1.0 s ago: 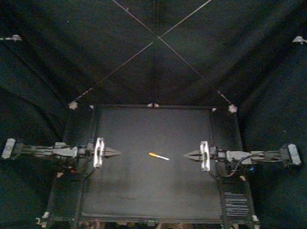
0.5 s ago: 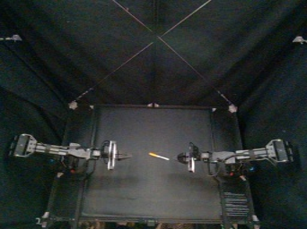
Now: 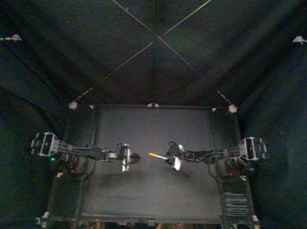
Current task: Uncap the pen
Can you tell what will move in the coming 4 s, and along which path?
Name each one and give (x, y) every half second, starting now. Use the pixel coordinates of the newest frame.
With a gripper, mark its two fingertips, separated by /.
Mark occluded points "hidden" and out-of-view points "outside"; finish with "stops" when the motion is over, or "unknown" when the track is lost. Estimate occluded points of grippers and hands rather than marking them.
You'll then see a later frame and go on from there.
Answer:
orange pen cap: (153, 154) (153, 154) (152, 155) (148, 155) (145, 156) (145, 157) (144, 157) (142, 158) (138, 157)
white pen body: (161, 157) (161, 157) (160, 157) (156, 157) (153, 158) (153, 158) (153, 158) (154, 158) (158, 159)
robot's left gripper: (139, 157)/(139, 162) (142, 155)/(142, 165) (142, 153)/(142, 164) (142, 152)/(142, 163) (142, 151)/(142, 161) (143, 152)/(143, 162) (143, 154)/(143, 161) (142, 155)/(142, 161) (137, 155)/(136, 160)
robot's right gripper: (166, 161)/(167, 154) (163, 161)/(166, 152) (165, 160)/(166, 156) (161, 159)/(162, 155) (160, 161)/(160, 157) (159, 162)/(160, 157) (159, 162)/(159, 158) (161, 162)/(161, 157) (165, 162)/(166, 158)

